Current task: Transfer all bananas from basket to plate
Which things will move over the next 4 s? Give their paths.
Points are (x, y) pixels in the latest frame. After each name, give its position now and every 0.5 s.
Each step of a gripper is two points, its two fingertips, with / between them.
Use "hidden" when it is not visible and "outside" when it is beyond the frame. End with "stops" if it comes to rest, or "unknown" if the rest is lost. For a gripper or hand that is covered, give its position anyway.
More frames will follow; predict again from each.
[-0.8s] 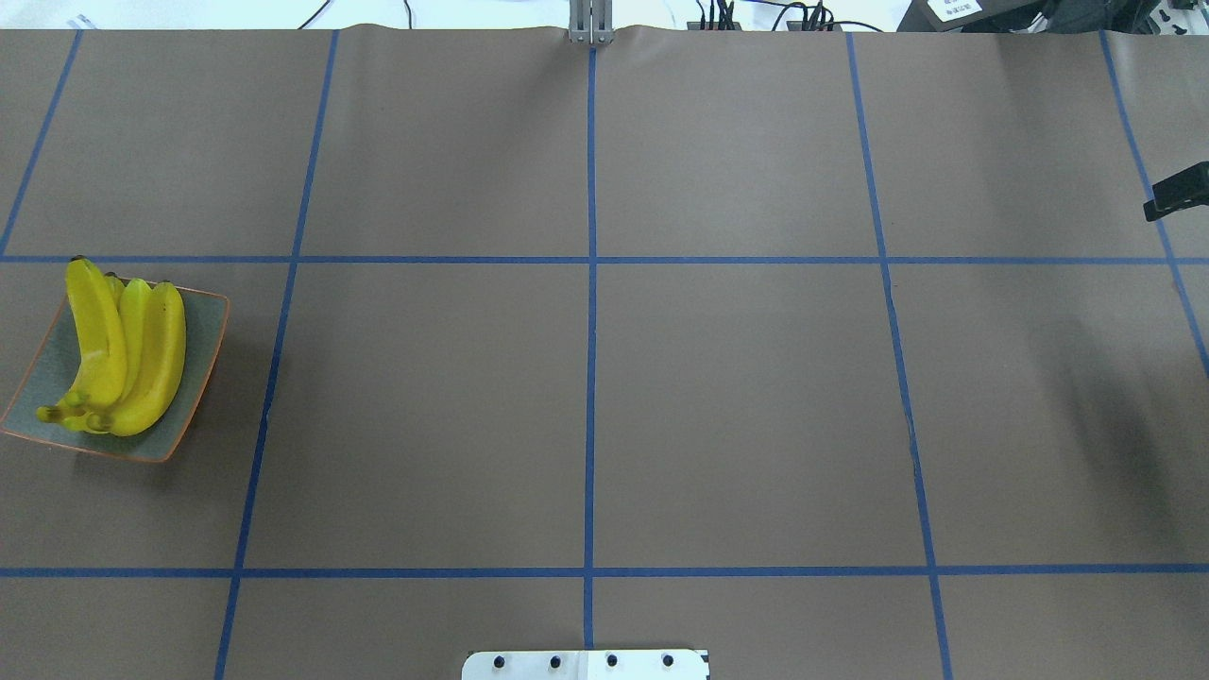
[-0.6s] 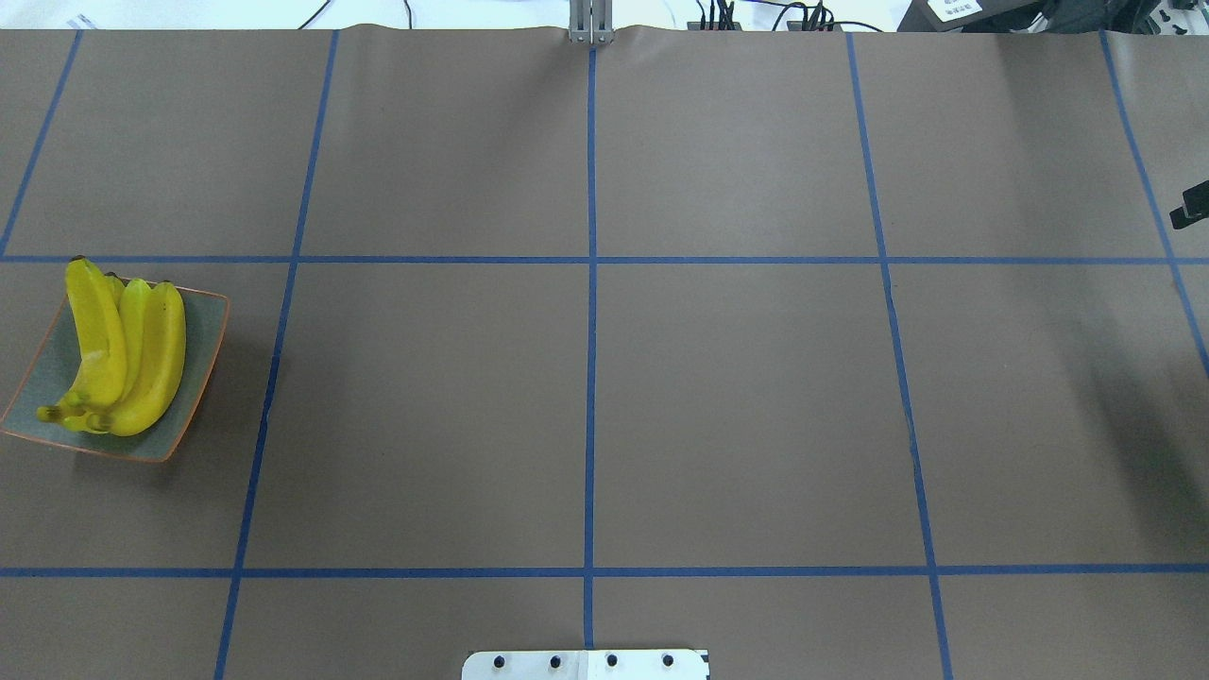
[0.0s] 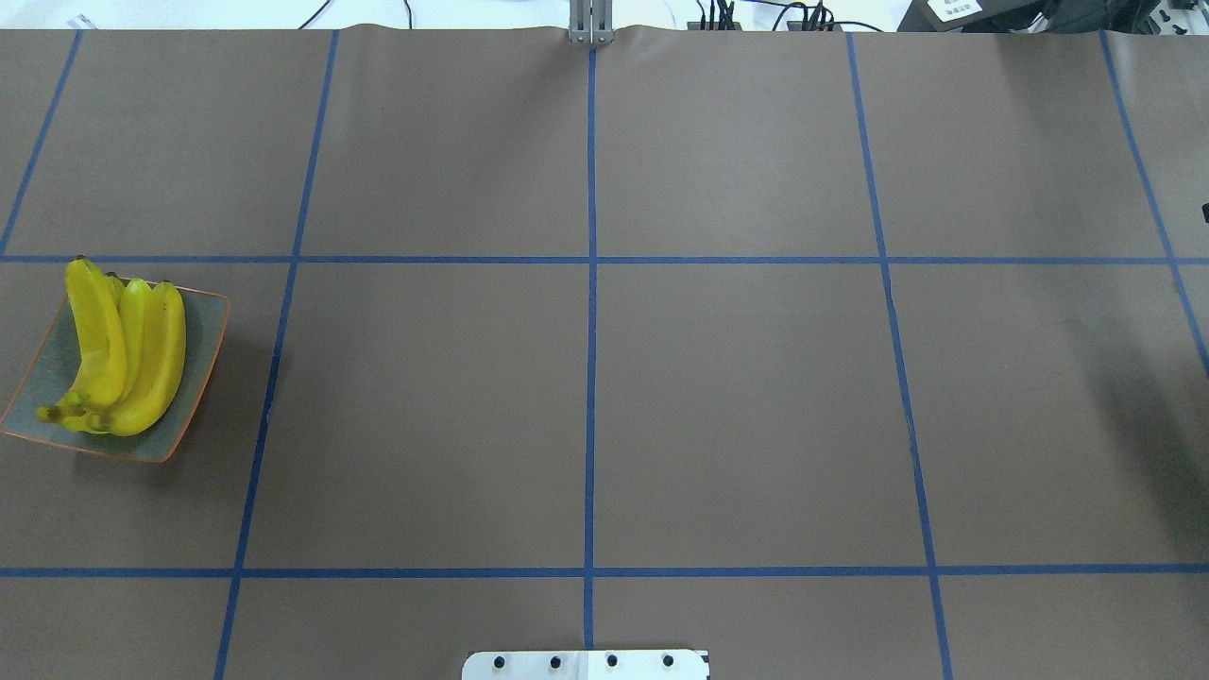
robot's right gripper: outside (1207, 225)/outside outside outside stops

